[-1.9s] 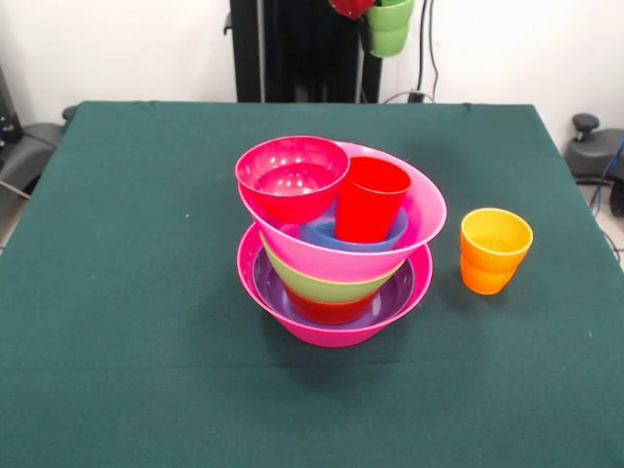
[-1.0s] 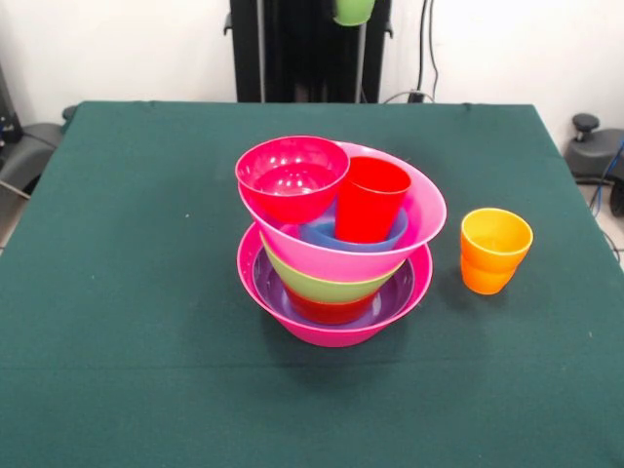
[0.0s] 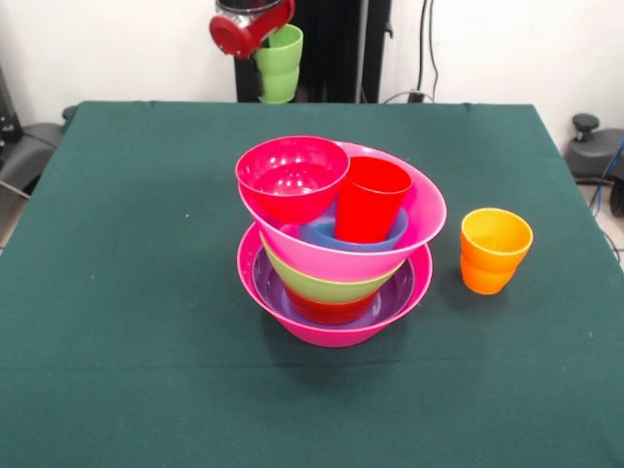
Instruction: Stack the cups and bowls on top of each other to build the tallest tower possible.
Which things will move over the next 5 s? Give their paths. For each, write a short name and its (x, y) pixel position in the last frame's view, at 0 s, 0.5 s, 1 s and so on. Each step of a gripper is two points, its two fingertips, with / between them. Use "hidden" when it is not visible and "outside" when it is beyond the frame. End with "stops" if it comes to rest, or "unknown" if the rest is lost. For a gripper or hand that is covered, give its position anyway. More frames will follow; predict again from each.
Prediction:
green cup: (278, 63) (281, 78) (281, 89) (283, 94) (287, 91) (285, 85) (284, 82) (295, 70) (304, 67) (307, 88) (288, 111)
gripper: (265, 85)/(265, 85) (271, 107)/(271, 107) (269, 116)/(269, 116) (270, 122)/(270, 122) (282, 121)/(282, 121) (277, 115)/(277, 115) (278, 108)/(278, 108) (291, 91)/(291, 91) (304, 102)/(304, 102) (309, 125)/(309, 125) (287, 147)/(287, 147)

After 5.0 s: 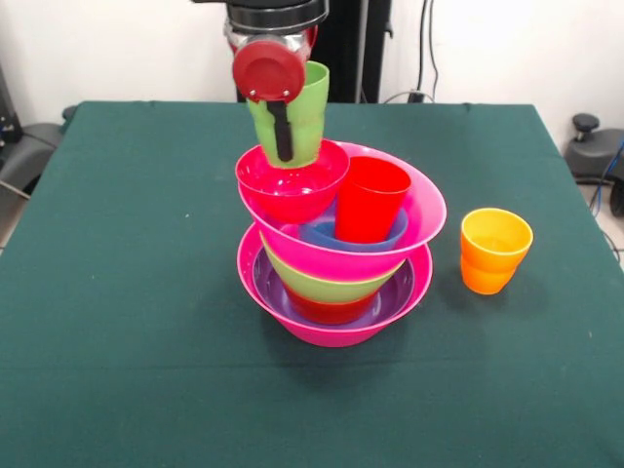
green cup: (288, 111) (278, 125) (277, 130) (283, 153) stops
gripper: (287, 147)/(287, 147) (273, 160)/(273, 160) (275, 164)/(275, 164) (283, 149)/(276, 175) (293, 142)/(287, 169) (311, 123)/(307, 149) (332, 87)/(331, 110) (351, 66)/(353, 87) (396, 106)/(388, 127) (392, 164)/(375, 185) (429, 140)/(417, 160)

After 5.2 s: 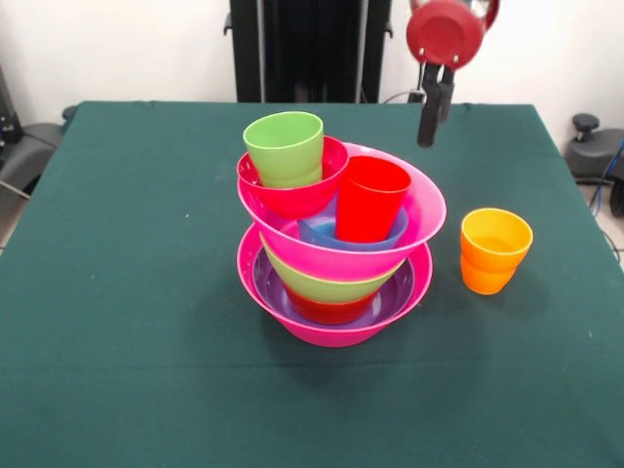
gripper: (440, 106)/(430, 125) (468, 80)/(458, 97) (510, 76)/(503, 92) (519, 91)/(511, 105) (493, 109)/(482, 123) (445, 149)/(433, 166) (435, 173)/(427, 192) (445, 171)/(439, 190) (436, 161)/(429, 180) (440, 143)/(433, 161) (473, 135)/(473, 153)

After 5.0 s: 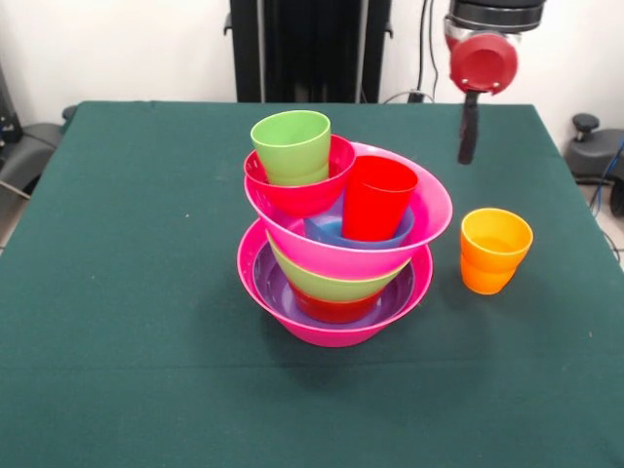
gripper: (462, 136)/(460, 153) (493, 139)/(496, 156) (492, 155)/(496, 172) (491, 167)/(495, 183) (485, 186)/(489, 203) (481, 201)/(484, 217) (468, 216)/(470, 233) (450, 224)/(454, 242) stops

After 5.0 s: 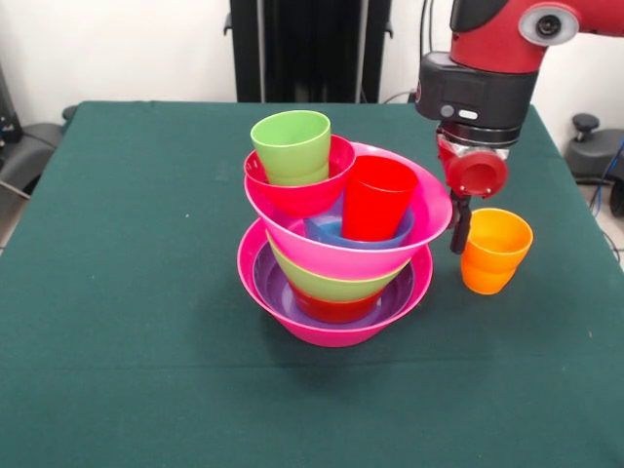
gripper: (451, 224)/(456, 243) (465, 220)/(472, 239) (493, 209)/(503, 227) (502, 206)/(513, 224) (497, 206)/(508, 224) (475, 211)/(485, 230) (457, 207)/(466, 227) (462, 199)/(471, 220) (473, 196)/(484, 217) (474, 196)/(485, 217) (466, 192)/(476, 213)

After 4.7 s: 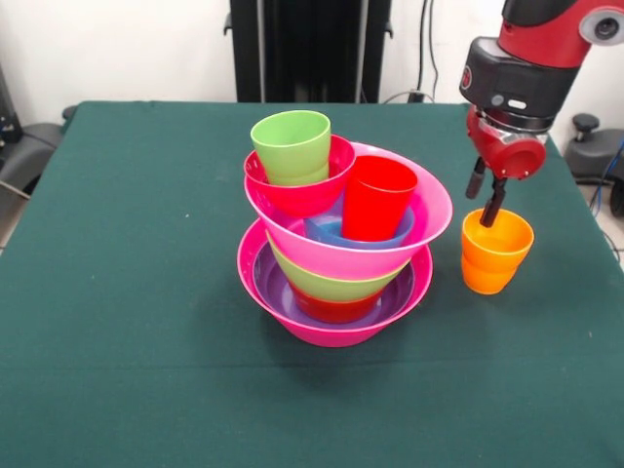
orange cup: (495, 251) (492, 249) (490, 248) (490, 247) (489, 247) (488, 247) (483, 248) stops
gripper: (472, 195)/(483, 216) (462, 190)/(470, 210) (463, 194)/(467, 212) (463, 194)/(467, 212) (463, 195)/(467, 213) (463, 195)/(467, 214) (465, 197)/(474, 216) (469, 198)/(483, 216) (462, 200)/(476, 218) (456, 202)/(468, 220) (457, 204)/(470, 222)

